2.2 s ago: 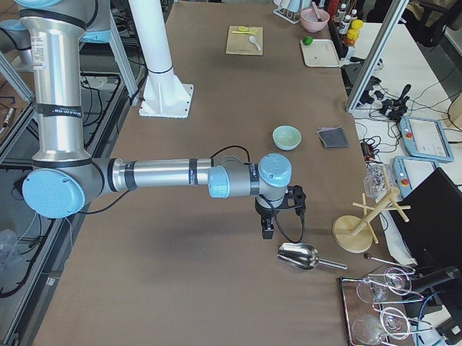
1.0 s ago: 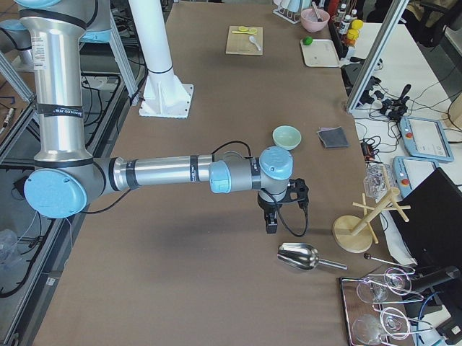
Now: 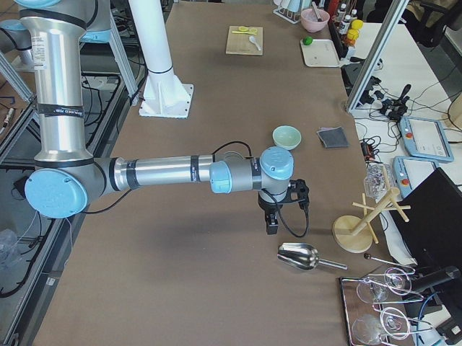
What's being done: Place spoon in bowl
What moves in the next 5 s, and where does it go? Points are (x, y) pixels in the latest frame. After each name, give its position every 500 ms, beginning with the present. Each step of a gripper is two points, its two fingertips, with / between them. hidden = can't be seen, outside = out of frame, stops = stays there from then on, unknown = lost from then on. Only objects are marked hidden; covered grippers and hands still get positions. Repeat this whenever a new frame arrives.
light green bowl: (287, 138) hidden hidden hidden hidden (287, 136) (288, 128) (288, 119) (284, 112) (274, 106) (263, 100)
robot's left gripper: outside outside outside outside/(282, 2) stops
robot's right gripper: (267, 206)/(270, 230) (275, 198)/(279, 221) (285, 182)/(294, 203) (284, 155)/(293, 172) (285, 139)/(291, 154) (284, 143)/(289, 158) (284, 149)/(286, 156) (289, 139)/(289, 141) (281, 116)/(281, 116) (262, 106)/(262, 107) (257, 105)/(257, 106)

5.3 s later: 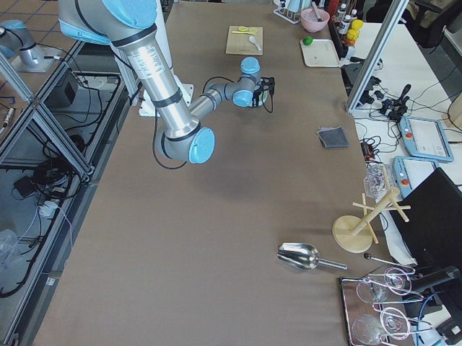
white spoon: (255, 43) (255, 43) (255, 43) (255, 43) (255, 43) (255, 43) (255, 43) (254, 43) (253, 43) (254, 46) (258, 60)
robot's left gripper: (284, 0)/(283, 5) (284, 1)/(284, 5) (272, 15)/(268, 18) (268, 22)/(261, 28) (266, 32)/(257, 37) (262, 38)/(253, 43) (260, 41)/(252, 45) (260, 43)/(254, 47) (257, 46)/(255, 47) (258, 45)/(258, 45) (274, 50)/(274, 50)
robot's right gripper: (257, 103)/(257, 105) (265, 93)/(264, 107) (281, 101)/(280, 117) (290, 118)/(291, 135) (291, 123)/(292, 140) (291, 125)/(292, 143) stops

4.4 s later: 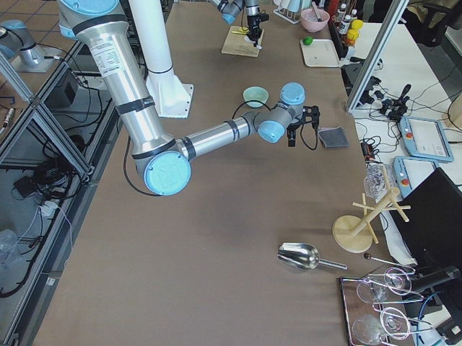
white spoon: (253, 43) (257, 56) (261, 69) (263, 81) (263, 88) (262, 92) (261, 95) stops
robot's left gripper: (256, 45)/(255, 45) (271, 48)/(270, 48) (275, 66)/(275, 66) (272, 83)/(272, 83) (271, 90)/(271, 90) (269, 91)/(269, 92) (271, 81)/(269, 84) (282, 49)/(279, 55) (288, 15)/(284, 22) (284, 1)/(281, 8) outside
robot's right gripper: (291, 126)/(291, 144) (291, 126)/(291, 144) (291, 127)/(291, 145) (291, 127)/(291, 145) (290, 127)/(291, 145) (290, 127)/(290, 145) (290, 126)/(291, 144) (297, 133)/(298, 152) (300, 157)/(302, 178) (283, 197)/(289, 219) (270, 212)/(274, 237)

